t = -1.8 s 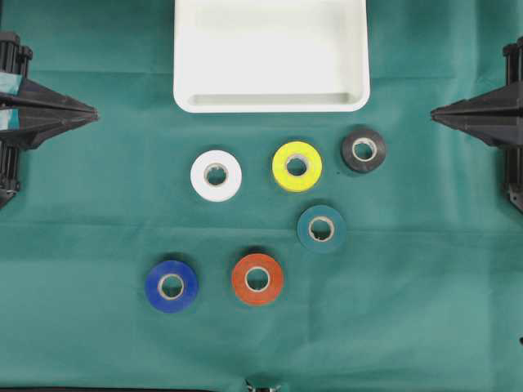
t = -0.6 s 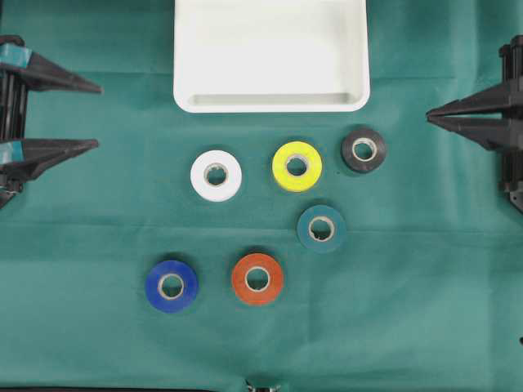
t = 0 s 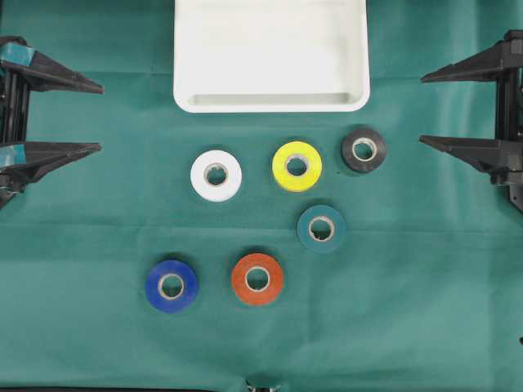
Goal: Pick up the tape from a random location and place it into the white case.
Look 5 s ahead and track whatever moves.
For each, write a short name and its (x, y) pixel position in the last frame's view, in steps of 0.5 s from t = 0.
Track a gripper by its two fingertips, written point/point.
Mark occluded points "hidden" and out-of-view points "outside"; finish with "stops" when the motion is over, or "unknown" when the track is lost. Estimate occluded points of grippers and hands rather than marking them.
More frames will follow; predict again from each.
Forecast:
robot's left gripper: (106, 86)/(100, 158) (106, 118)/(90, 193) (102, 154)/(75, 228) (151, 168)/(127, 242) (249, 195)/(228, 271) (298, 215)/(275, 295) (299, 221)/(277, 299) (294, 235)/(276, 307) (283, 234)/(265, 305) (281, 232)/(263, 303) (279, 227)/(262, 294)
robot's right gripper: (430, 146)/(429, 76) (430, 146)/(428, 77) (430, 146)/(428, 76) (427, 145)/(425, 75) (421, 146)/(420, 76) (420, 146)/(419, 77) (420, 146)/(419, 77) (419, 147)/(418, 79) stops

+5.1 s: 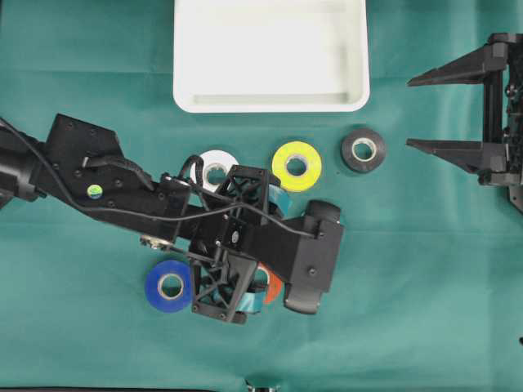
red tape roll: (257, 279) (257, 279) (257, 279) (257, 279) (257, 279) (256, 279) (253, 278) (250, 278) (247, 279) (247, 292) (239, 299)
robot's left gripper: (279, 227)/(263, 294) (277, 231)/(262, 292) (267, 231)/(253, 288) (269, 238)/(255, 293) (269, 235)/(255, 287) (269, 237)/(256, 284) (258, 253)/(254, 265) (258, 252)/(255, 265) (256, 253)/(252, 267) (261, 264)/(256, 280) (254, 268)/(248, 286)
robot's right gripper: (417, 148)/(415, 80) (415, 149)/(414, 81) (411, 151)/(410, 84) (407, 153)/(406, 87) (401, 155)/(401, 90) stops

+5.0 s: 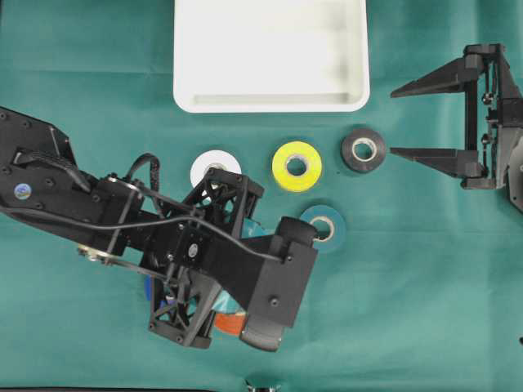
red tape roll: (239, 299) (236, 301) (243, 279) (254, 188) (245, 107) (225, 51) (247, 34) (271, 25) (267, 22) (255, 27) (254, 30)
robot's left gripper: (254, 268)/(248, 286) (252, 270)/(245, 288) (254, 263)/(248, 281) (267, 148)/(266, 165) (245, 53)/(247, 69) (217, 13)/(221, 28) (237, 8)/(241, 23) outside/(276, 4) outside/(267, 5) (252, 1)/(257, 13) (253, 8)/(257, 19)

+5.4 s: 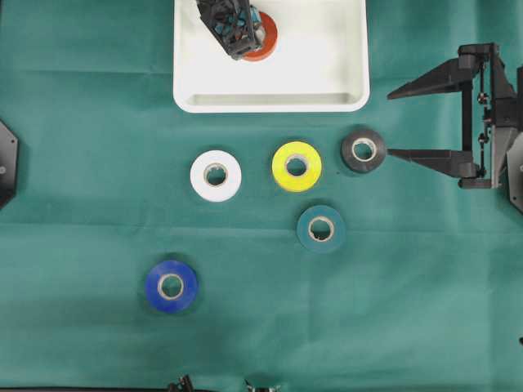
robot's left gripper: (250, 13)/(255, 24) (249, 4)/(261, 33) outside/(267, 41) outside/(265, 24) outside/(266, 7) outside/(260, 5) (241, 2)/(253, 64) (254, 72)/(258, 138) (199, 55)/(203, 126) (109, 40)/(114, 115) (101, 42)/(105, 117)

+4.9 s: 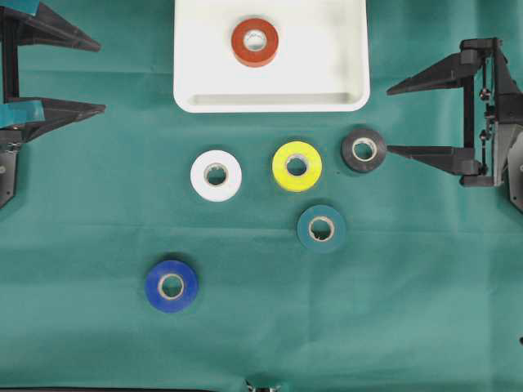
robot's right gripper: (394, 154)/(394, 89) (404, 172)/(399, 106) (405, 186)/(397, 119) (349, 190)/(341, 122) (244, 190)/(238, 121) (197, 192)/(192, 122) (196, 192)/(193, 126) (203, 194)/(204, 133) (215, 198)/(217, 139) stops

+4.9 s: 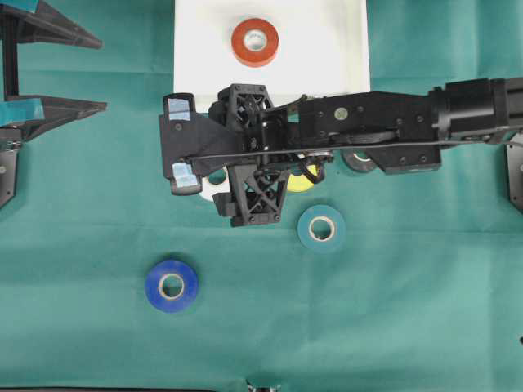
white tape roll: (216, 176) (216, 176) (216, 176) (216, 176) (216, 175) (216, 174) (215, 162) (219, 145) (220, 129) (221, 119) (221, 119)
robot's right gripper: (215, 199)/(217, 140) (215, 206)/(217, 152) (213, 214)/(217, 164) (215, 214)/(218, 168) (215, 201)/(217, 181) (215, 201)/(216, 181) (211, 190)/(212, 169) (219, 177)/(221, 154) (220, 157)/(222, 131) (221, 152)/(222, 125) (221, 152)/(222, 125)

